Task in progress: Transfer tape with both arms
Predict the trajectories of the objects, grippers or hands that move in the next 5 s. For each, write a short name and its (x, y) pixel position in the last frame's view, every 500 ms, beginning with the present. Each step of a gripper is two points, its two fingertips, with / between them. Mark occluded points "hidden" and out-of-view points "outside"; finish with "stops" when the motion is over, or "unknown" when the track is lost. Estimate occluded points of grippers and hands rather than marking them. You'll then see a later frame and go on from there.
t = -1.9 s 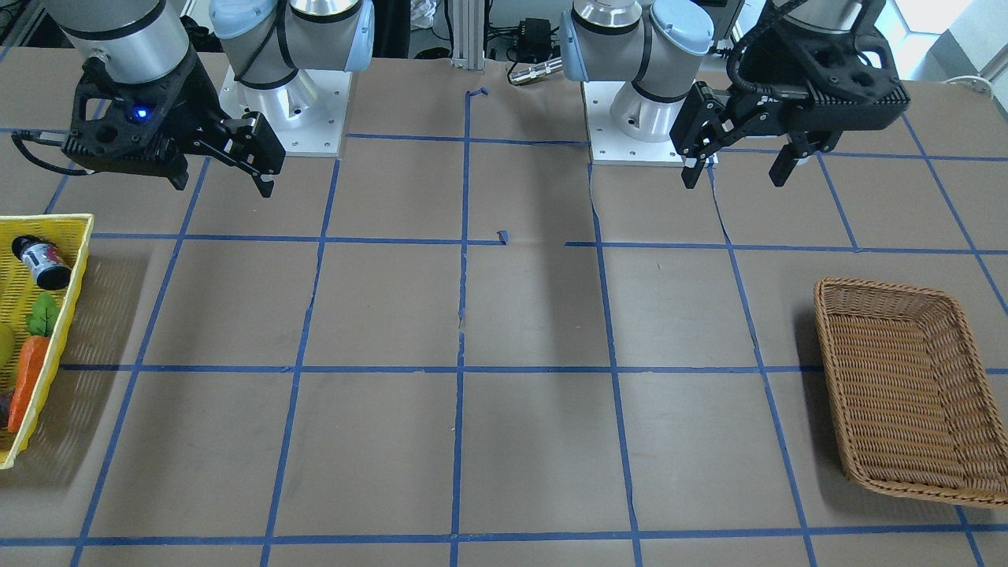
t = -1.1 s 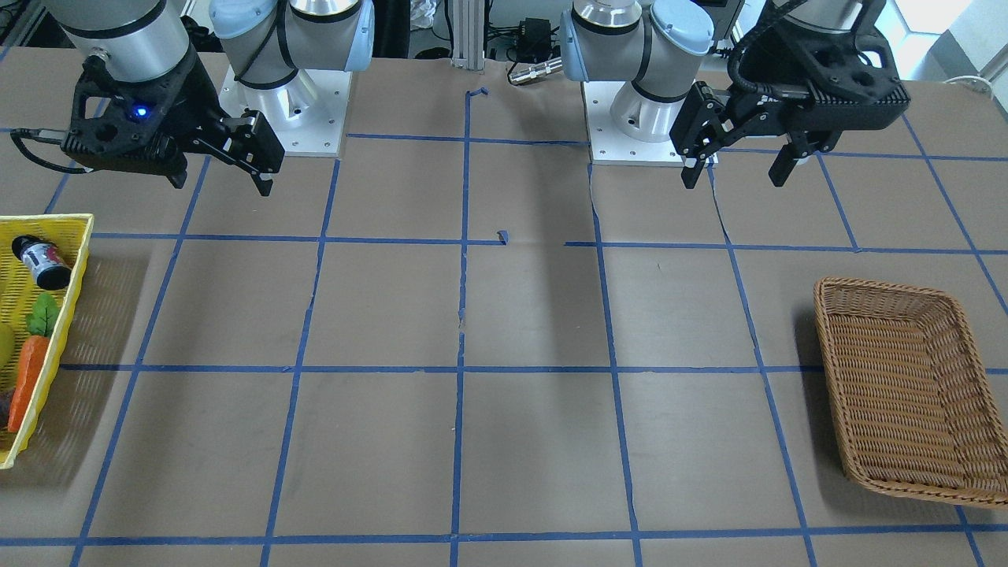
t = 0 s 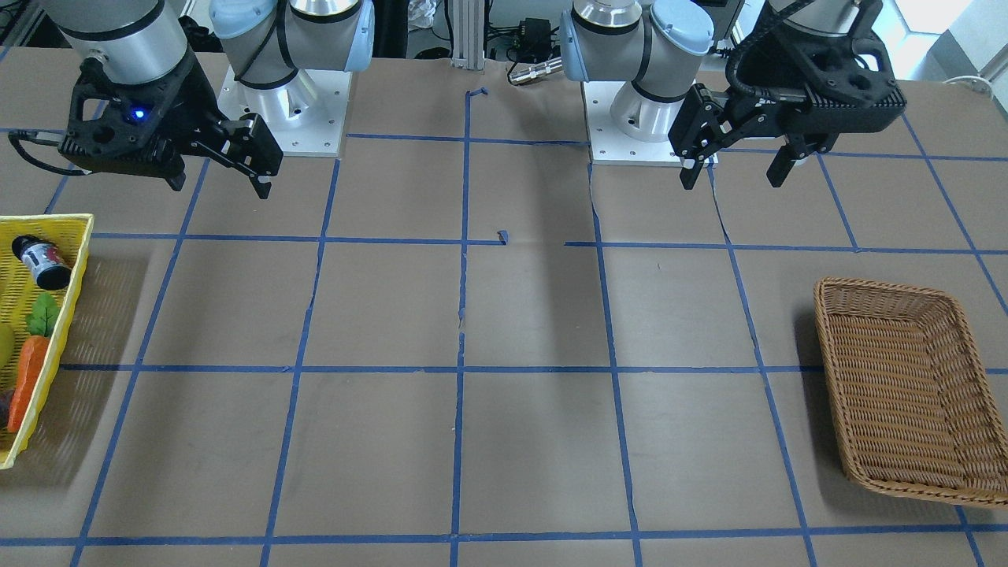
robot's right gripper: (264, 193)/(185, 186) (264, 193)/(185, 185) (265, 190)/(187, 182) (266, 188)/(187, 181) (267, 189)/(190, 180) (268, 190)/(190, 181) (264, 194)/(186, 185) (213, 217)/(139, 201) (149, 226)/(77, 206) (76, 244)/(5, 226) outside

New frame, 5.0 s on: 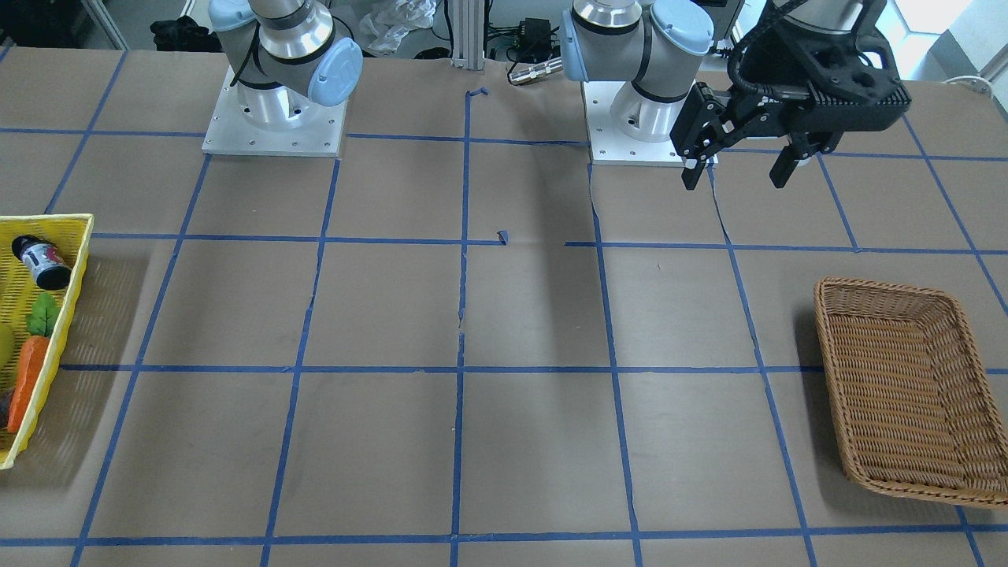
yellow tape roll: (2, 342) (2, 342) (2, 342) (2, 340) (2, 338) hidden hidden hidden hidden (47, 329) (140, 343)
robot's right gripper: outside outside outside (8, 358)/outside (5, 353)/outside outside outside outside outside (2, 327)/outside (190, 355)/(174, 350)

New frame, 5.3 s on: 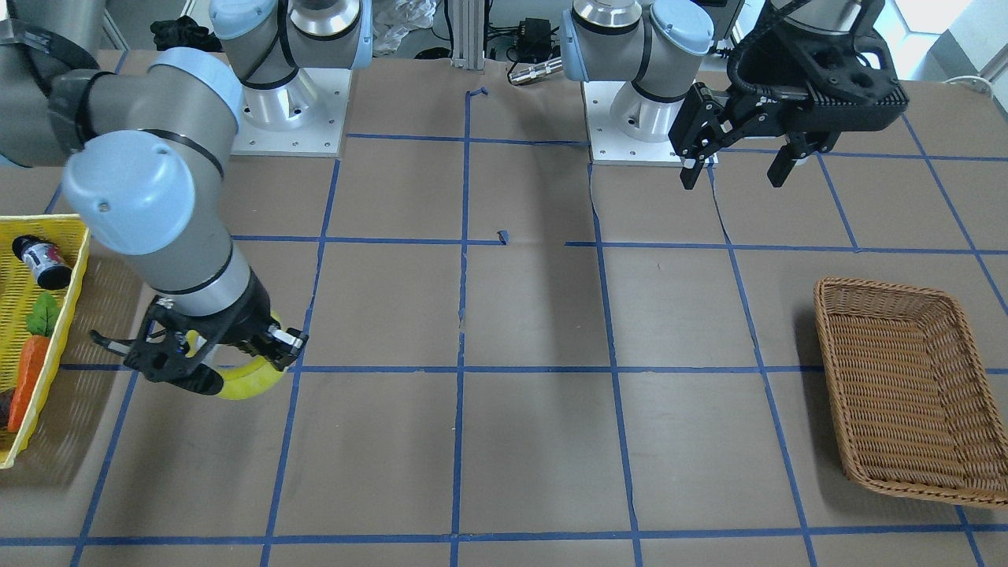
yellow tape roll: (241, 358) (342, 371) (419, 380) (450, 382) stops
robot's left gripper: (768, 182)/(688, 184) (767, 181)/(688, 183) (767, 181)/(688, 183) (768, 180)/(689, 183) (769, 180)/(690, 182) (768, 180)/(689, 182) (719, 213)/(647, 212) (606, 294)/(543, 295) (551, 350)/(491, 354) (519, 373)/(465, 377) (498, 376)/(471, 378)
robot's right gripper: (277, 363)/(262, 357) (376, 384)/(362, 379) (465, 384)/(453, 378) (496, 386)/(483, 381) (505, 390)/(464, 373) (450, 371)/(386, 350) (324, 332)/(251, 315) (274, 303)/(197, 291) (230, 289)/(150, 280) (223, 285)/(143, 274) (225, 280)/(147, 269)

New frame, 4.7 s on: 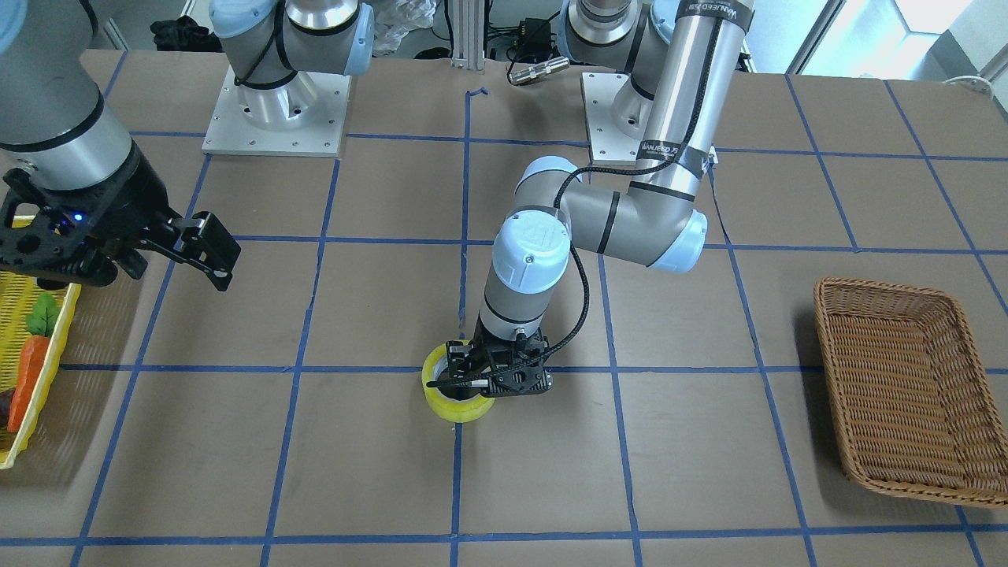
yellow tape roll: (460, 383) (454, 377) (539, 367) (635, 357) (749, 358) (865, 360) (920, 369) (894, 388) stops
robot's left gripper: (511, 377)/(465, 380) (491, 374)/(477, 374) (555, 369)/(541, 368) (714, 355)/(699, 354) (852, 343)/(838, 340) (943, 349)/(927, 345) (961, 383)/(947, 379) (941, 397)/(922, 392) (967, 405)/(916, 393) (854, 349)/(794, 347) (745, 265)/(669, 264)

